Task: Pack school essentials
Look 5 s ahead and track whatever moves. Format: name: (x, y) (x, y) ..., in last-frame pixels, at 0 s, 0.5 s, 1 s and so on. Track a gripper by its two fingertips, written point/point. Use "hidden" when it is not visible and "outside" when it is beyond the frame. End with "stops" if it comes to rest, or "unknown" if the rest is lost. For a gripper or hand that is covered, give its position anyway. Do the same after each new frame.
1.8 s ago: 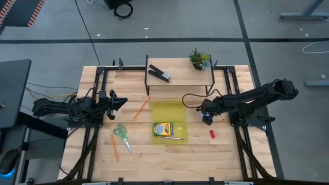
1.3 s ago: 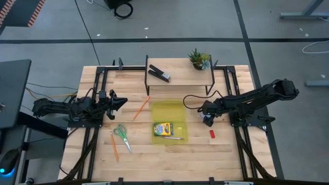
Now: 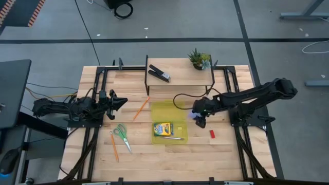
lavender sticky note pad: (195, 114) (178, 125) (178, 128) (177, 130) stops
robot's right gripper: (193, 120)/(195, 112) (179, 131)/(180, 123) (179, 134)/(179, 126) (179, 135)/(180, 127) (180, 138)/(181, 126) (180, 138)/(180, 125) (185, 136)/(186, 124) (193, 139)/(193, 126) (199, 139)/(203, 128) (212, 131)/(221, 126) (208, 135)/(217, 131)

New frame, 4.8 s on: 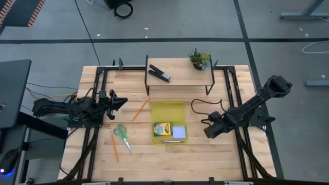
red eraser: (212, 134) hidden hidden hidden hidden hidden hidden hidden (185, 118) hidden hidden
robot's right gripper: (211, 133)/(220, 129) (209, 136)/(218, 132) (209, 136)/(215, 133) (211, 135)/(213, 134) (206, 137)/(208, 135) (201, 129)/(203, 127) (195, 125)/(197, 123) (192, 123)/(194, 121) (186, 121)/(187, 119) (178, 131)/(178, 128) (175, 129)/(175, 127)

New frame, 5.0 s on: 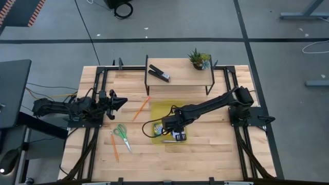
robot's right gripper: (175, 129)/(175, 127) (179, 127)/(179, 125) (178, 127)/(177, 123) (177, 127)/(177, 122) (174, 114)/(175, 109) (187, 93)/(188, 88) (203, 81)/(204, 76) (206, 79)/(207, 74) (225, 68)/(225, 64) (234, 66)/(234, 63) (222, 80)/(221, 80)

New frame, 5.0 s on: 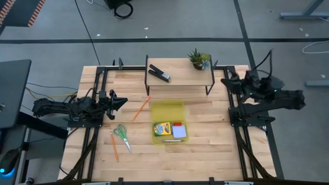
robot's left gripper: (127, 99)/(127, 100) (127, 99)/(127, 100) (127, 99)/(127, 99) (128, 100)/(127, 100) (128, 99)/(127, 99) (128, 97)/(128, 98) (128, 97)/(128, 97) (126, 97)/(127, 98) (128, 104)/(132, 106) (136, 105)/(139, 108) (141, 102)/(145, 105)
robot's right gripper: (222, 80)/(221, 80) (214, 87)/(213, 87) (210, 91)/(209, 91) (208, 93)/(208, 93) (204, 97)/(204, 96) stops

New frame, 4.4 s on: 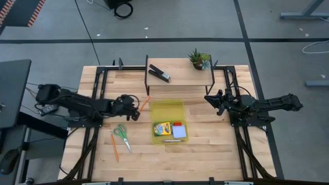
orange pencil: (141, 108) (141, 108) (141, 108) (141, 108) (141, 108) (140, 108) (141, 110) (146, 112) (159, 120) (170, 131) (173, 134)
robot's left gripper: (135, 105)/(138, 108) (139, 102)/(144, 105) (143, 101)/(147, 103) (143, 103)/(146, 104) (143, 104)/(143, 104) (143, 105)/(143, 105) (146, 105)/(146, 106) (149, 107)/(149, 107) (166, 117)/(166, 117) (178, 133)/(178, 134) (179, 134)/(179, 135)

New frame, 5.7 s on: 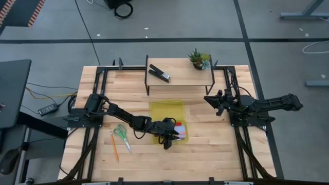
robot's left gripper: (178, 135)/(179, 138) (173, 129)/(174, 133) (148, 132)/(149, 137) (124, 130)/(125, 137) (120, 128)/(118, 135) (123, 133)/(123, 138) (127, 135)/(124, 142) (122, 127)/(117, 132) (119, 126)/(115, 131) (119, 128)/(117, 131) (120, 129)/(118, 131)

